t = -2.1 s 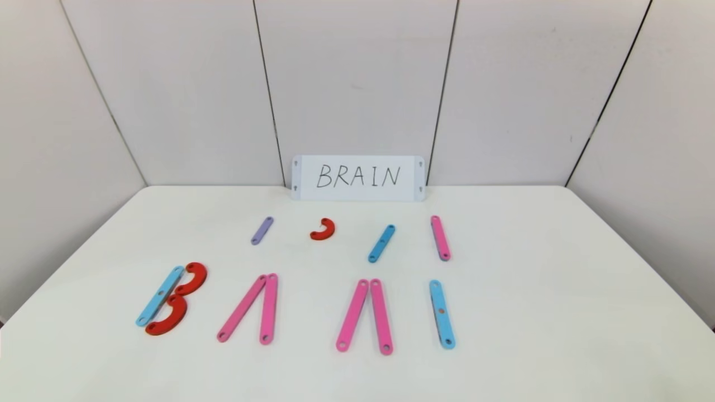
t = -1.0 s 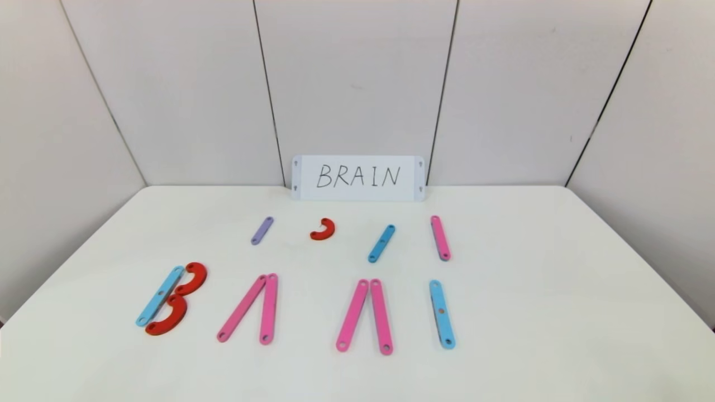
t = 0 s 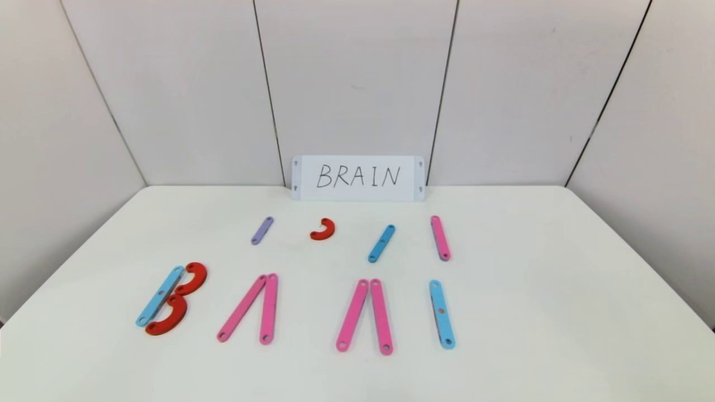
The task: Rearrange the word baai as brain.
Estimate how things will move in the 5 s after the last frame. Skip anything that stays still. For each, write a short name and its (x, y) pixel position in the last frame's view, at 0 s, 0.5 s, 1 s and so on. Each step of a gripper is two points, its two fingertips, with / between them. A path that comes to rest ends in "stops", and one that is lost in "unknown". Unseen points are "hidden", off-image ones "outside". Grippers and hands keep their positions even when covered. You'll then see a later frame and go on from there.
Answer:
robot's left gripper: outside outside outside/(62, 123) (73, 153)/(141, 150) (136, 187)/(191, 186) (157, 204)/(208, 203) (170, 210)/(219, 209) (171, 211)/(220, 209) (156, 189)/(205, 186) (194, 200)/(242, 201) (189, 219)/(239, 220)
robot's right gripper: outside outside outside outside (624, 188)/(696, 183) (587, 213)/(651, 208) (534, 206)/(591, 203) (518, 209)/(574, 207) (520, 208)/(576, 206) stops

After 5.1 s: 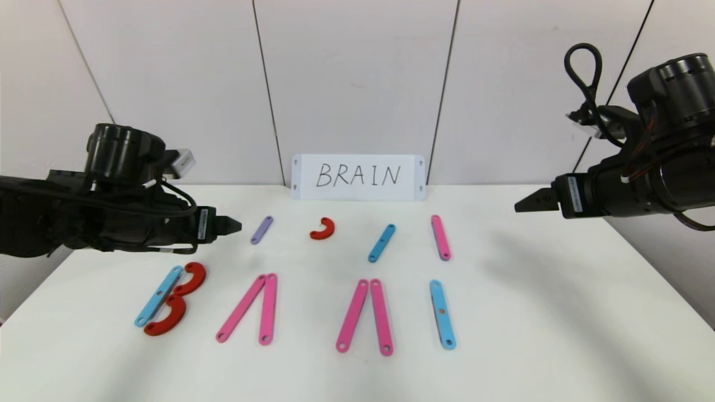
long pink strip: (241, 308) (241, 308) (241, 308) (241, 308) (241, 308) (241, 308) (241, 308) (241, 308) (241, 308) (236, 304) (236, 279)
robot's left gripper: (182, 230)/(234, 230) (163, 277)/(218, 280) (174, 306)/(228, 315) (190, 304)/(242, 313) (196, 310)/(247, 319) (200, 304)/(249, 317) (206, 300)/(252, 316) (210, 299)/(255, 315) (217, 302)/(248, 313) (229, 309)/(235, 312) (230, 276)/(236, 277)
robot's right gripper: (524, 205)/(582, 204) (526, 204)/(584, 202) (527, 204)/(586, 202) (528, 203)/(586, 201) (529, 203)/(587, 201) (530, 202)/(589, 201) (532, 201)/(591, 200) (533, 201)/(591, 200) (533, 201)/(591, 200) (538, 196)/(598, 196) (539, 195)/(599, 195)

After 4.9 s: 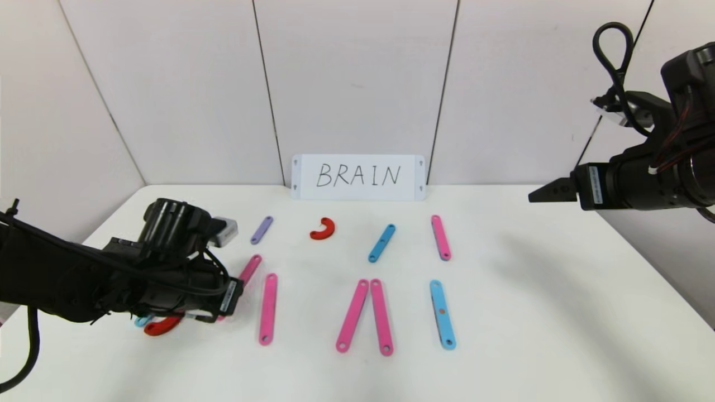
long pink strip: (238, 288) (221, 227) (214, 212) (211, 218) (216, 224) (219, 227) stops
robot's left gripper: (231, 286)/(237, 288) (215, 229)/(222, 230) (209, 216)/(215, 216) (209, 222)/(214, 222) (212, 227)/(218, 227) (216, 230)/(221, 230) (218, 234)/(223, 234) (217, 234)/(223, 234) (213, 235)/(229, 235) (198, 228)/(238, 229) (194, 221)/(239, 224)

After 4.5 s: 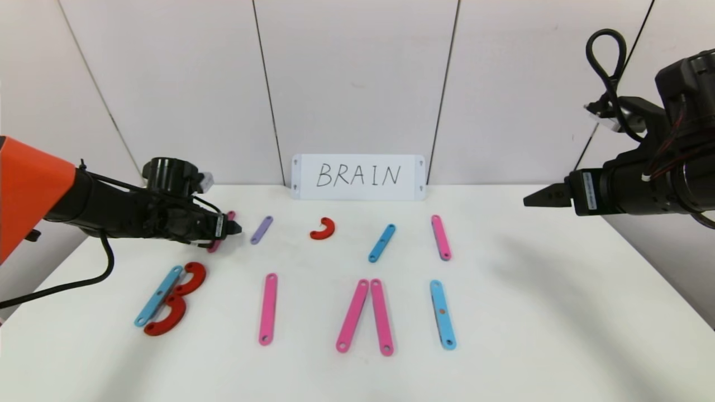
long pink strip: (268, 309) (268, 309) (268, 309) (268, 309) (268, 309) (268, 309) (268, 309) (268, 309) (268, 309) (268, 308) (270, 289)
robot's left gripper: (200, 229)/(238, 230) (193, 220)/(238, 223) (192, 248)/(243, 248) (203, 282)/(257, 283) (213, 304)/(269, 306) (222, 310)/(276, 312) (231, 303)/(283, 306) (236, 306)/(288, 310) (245, 305)/(282, 309) (262, 310)/(270, 311) (261, 299)/(269, 300)

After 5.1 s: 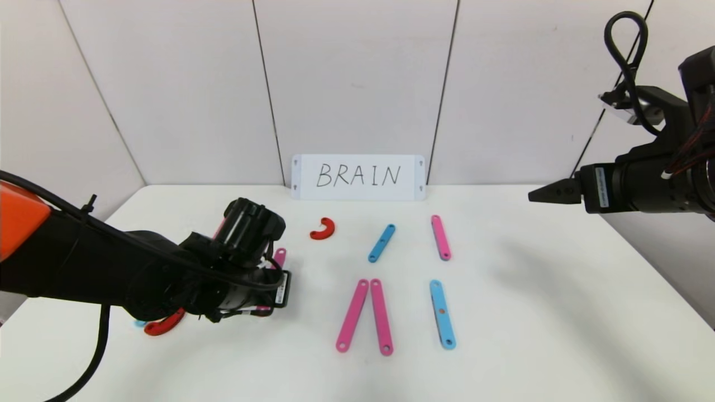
long pink strip: (270, 281) (300, 244) (332, 234) (345, 235) (352, 237) stops
robot's left gripper: (266, 283)/(274, 284) (296, 245)/(303, 246) (327, 236)/(334, 237) (341, 240)/(348, 241) (347, 239)/(353, 240) (341, 236)/(364, 241) (322, 218)/(365, 225) (260, 199)/(307, 202) (194, 208)/(245, 208) (177, 215)/(226, 212) (193, 223)/(237, 220)
robot's right gripper: (539, 194)/(598, 191) (536, 197)/(595, 194) (535, 198)/(594, 195) (536, 197)/(596, 194) (538, 196)/(598, 193) (538, 196)/(598, 193) (541, 197)/(601, 192) (533, 199)/(592, 193) (527, 204)/(585, 197) stops

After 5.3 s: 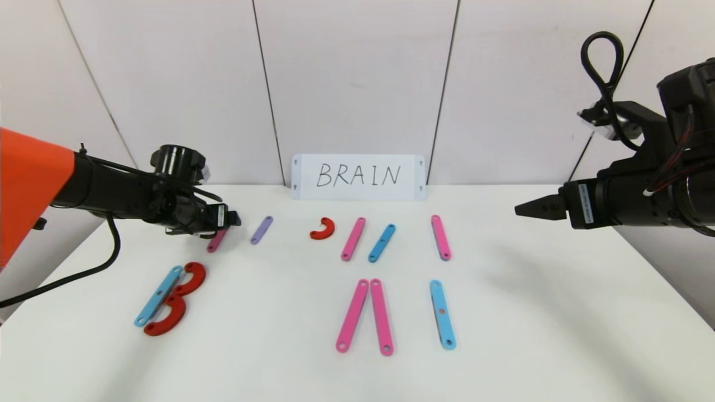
long pink strip: (221, 231) (221, 231) (221, 231) (220, 231) (218, 229) (217, 223) (208, 243) (205, 281) (222, 292) (235, 301) (238, 309)
robot's left gripper: (194, 227)/(236, 223) (195, 233)/(237, 230) (196, 234)/(238, 231) (208, 233)/(228, 232) (215, 232)/(221, 232) (214, 222)/(220, 222) (195, 244)/(202, 244) (199, 280)/(206, 281) (215, 289)/(223, 289) (231, 301)/(238, 301) (234, 308)/(241, 308)

